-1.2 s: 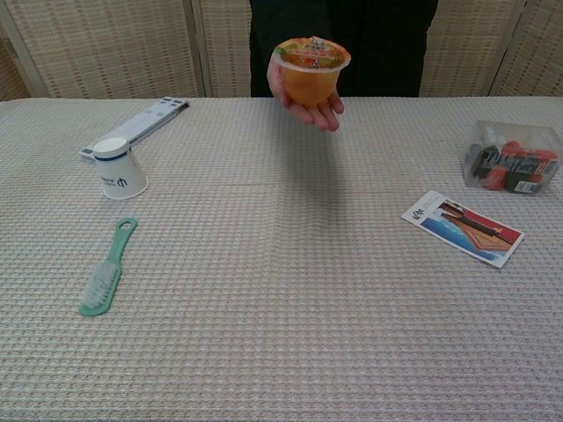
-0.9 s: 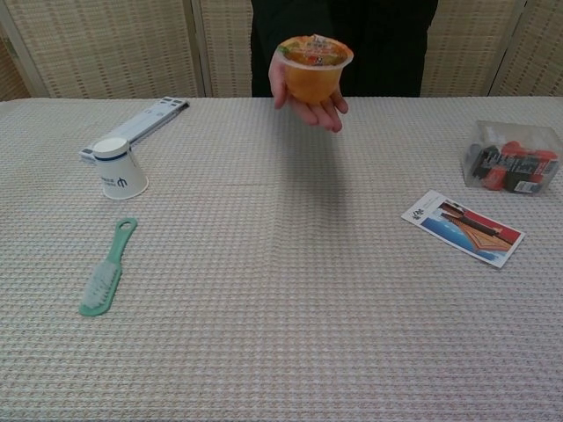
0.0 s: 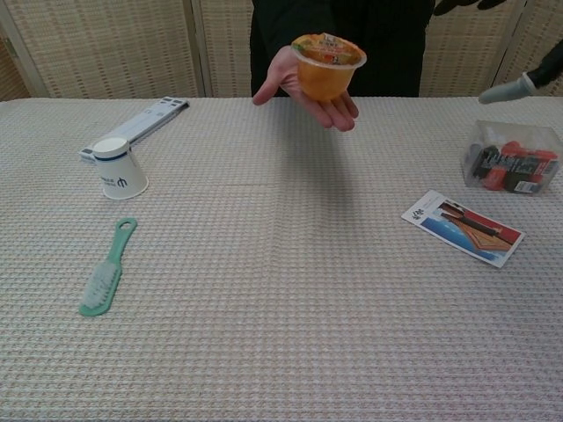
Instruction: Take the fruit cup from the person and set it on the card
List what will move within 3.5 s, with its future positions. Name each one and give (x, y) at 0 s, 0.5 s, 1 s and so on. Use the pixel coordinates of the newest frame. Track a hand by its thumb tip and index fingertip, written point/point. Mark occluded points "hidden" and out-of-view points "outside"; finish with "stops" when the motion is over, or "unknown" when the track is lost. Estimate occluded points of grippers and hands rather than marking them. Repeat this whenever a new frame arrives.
orange fruit cup: (326, 67) (327, 68) (334, 66) (378, 54) (465, 106) (449, 175) (448, 188) (449, 189)
human hand on the left: (255, 102)/(328, 126) (255, 104)/(328, 128) (256, 106)/(332, 129) (258, 106)/(337, 129) (245, 104)/(319, 131) (246, 108)/(318, 133) (247, 106)/(318, 130) (241, 100)/(311, 122)
right robot hand: (481, 98)/(435, 11) (354, 80)/(323, 4) (317, 82)/(288, 30) (349, 53)/(338, 42) (438, 111)/(426, 100) (425, 181)/(414, 169) (440, 199)/(403, 144) (516, 72)/(520, 9)

